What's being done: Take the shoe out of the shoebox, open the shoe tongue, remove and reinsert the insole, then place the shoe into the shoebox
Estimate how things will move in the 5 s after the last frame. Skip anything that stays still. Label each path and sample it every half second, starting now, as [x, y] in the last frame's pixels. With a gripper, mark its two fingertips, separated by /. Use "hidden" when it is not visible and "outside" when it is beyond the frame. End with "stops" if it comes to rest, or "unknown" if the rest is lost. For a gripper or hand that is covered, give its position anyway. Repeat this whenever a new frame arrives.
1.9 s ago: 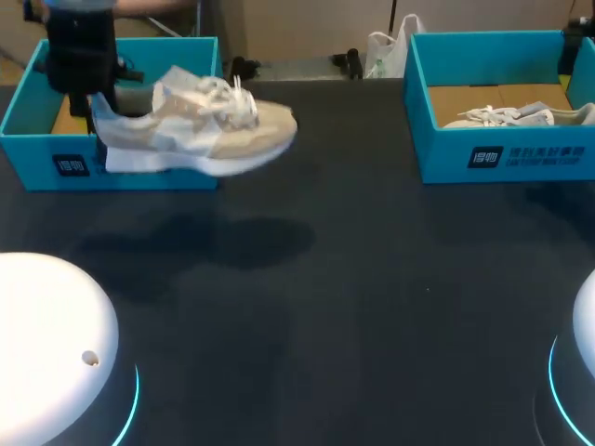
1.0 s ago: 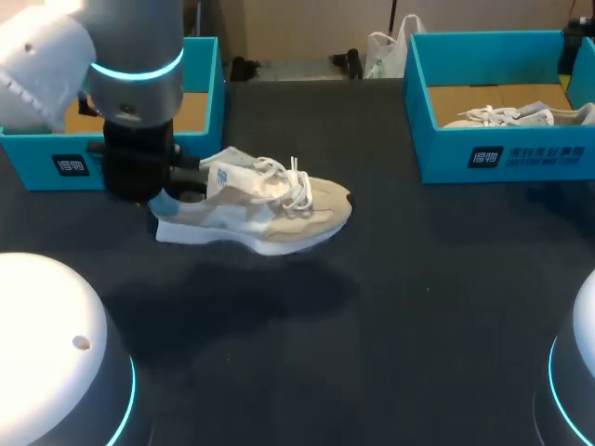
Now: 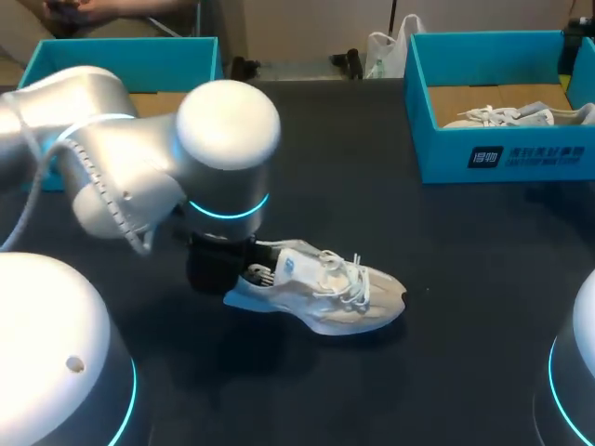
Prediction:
beige and white sneaker: [315, 290] [334, 300] stops
black insole with white logo: [313, 293] [332, 302] stops
robot's left gripper: [226, 270]/[216, 268] [248, 281]/[239, 280] [253, 287]/[244, 285] [274, 283]/[234, 275] [271, 261]/[218, 261] [235, 233]/[179, 251] [200, 223]/[148, 250] [158, 216]/[119, 259] [162, 231]/[135, 277] [154, 257]/[137, 303] [154, 265]/[143, 311]

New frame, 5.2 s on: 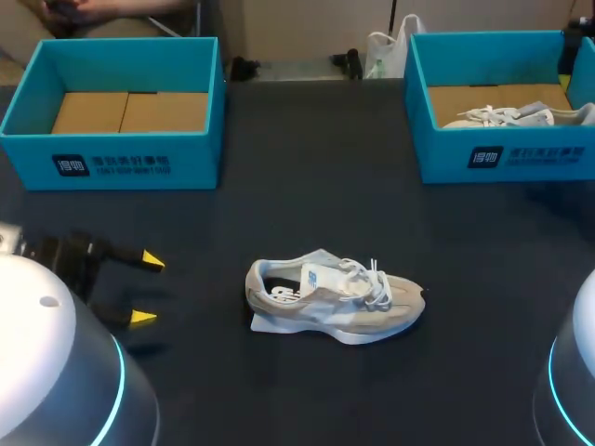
robot's left gripper: [162, 272]/[155, 317] [175, 274]/[171, 317] [208, 275]/[206, 316] [233, 276]/[231, 317] [249, 277]/[248, 318] [263, 280]/[260, 320] [272, 279]/[269, 319] [284, 283]/[281, 322] [292, 284]/[289, 321] [295, 277]/[290, 313] [297, 274]/[290, 309]

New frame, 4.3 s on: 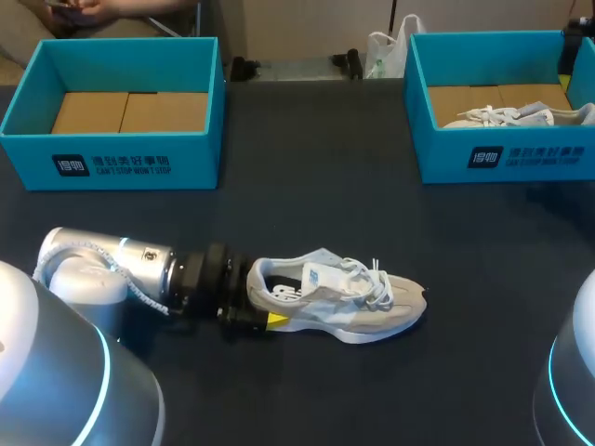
robot's right gripper: [568, 91]/outside [568, 91]/outside [568, 91]/outside [520, 103]/[577, 107] [501, 114]/[558, 119] [430, 154]/[488, 161] [401, 186]/[458, 197] [368, 216]/[425, 225] [334, 232]/[390, 240] [313, 256]/[369, 258] [290, 267]/[345, 263]

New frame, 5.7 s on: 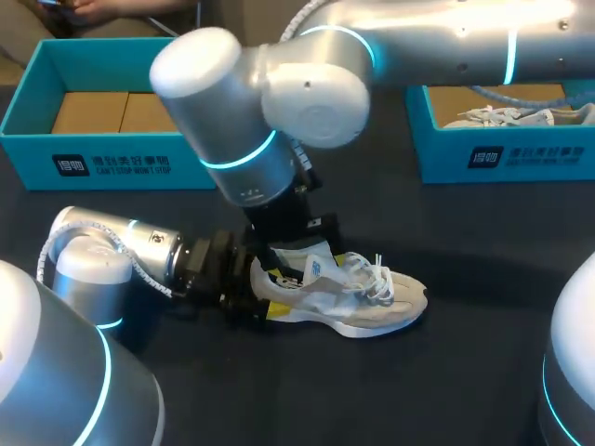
robot's right gripper: [287, 276]/[337, 265] [298, 279]/[345, 264] [307, 283]/[353, 269] [321, 283]/[369, 270] [337, 277]/[363, 272] [355, 273]/[356, 273] [391, 272]/[393, 273] [403, 279]/[414, 283] [395, 273]/[425, 285] [391, 249]/[431, 259] [356, 223]/[364, 222]

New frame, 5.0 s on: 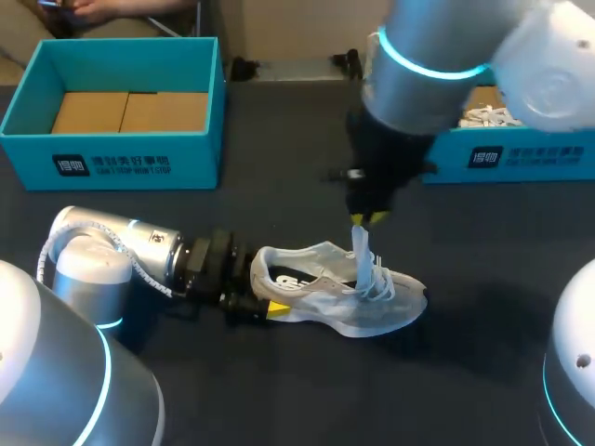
robot's right gripper: [356, 223]/[364, 222] [305, 226]/[305, 226] [295, 252]/[295, 252] [297, 259]/[297, 259] [294, 270]/[294, 270] [293, 270]/[293, 270] [303, 283]/[303, 283] [329, 279]/[329, 279] [331, 289]/[335, 274] [328, 304]/[331, 286] [332, 304]/[334, 298]

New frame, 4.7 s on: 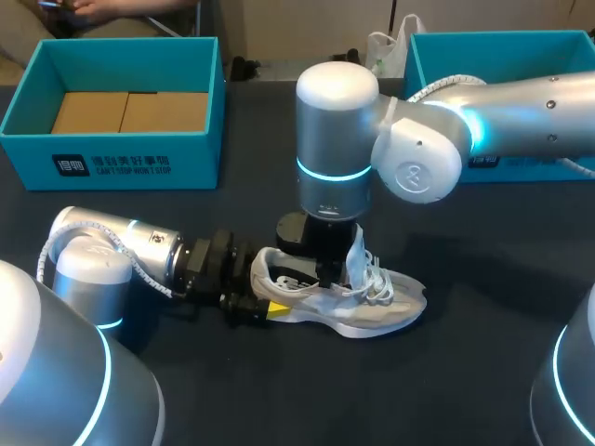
robot's right gripper: [330, 307]/[333, 291] [331, 301]/[331, 300] [334, 292]/[334, 291] [343, 282]/[343, 281] [344, 281]/[342, 274] [327, 289]/[329, 258] [320, 293]/[327, 263] [317, 297]/[323, 270] [314, 300]/[321, 278] [321, 297]/[324, 287] [323, 294]/[323, 294]

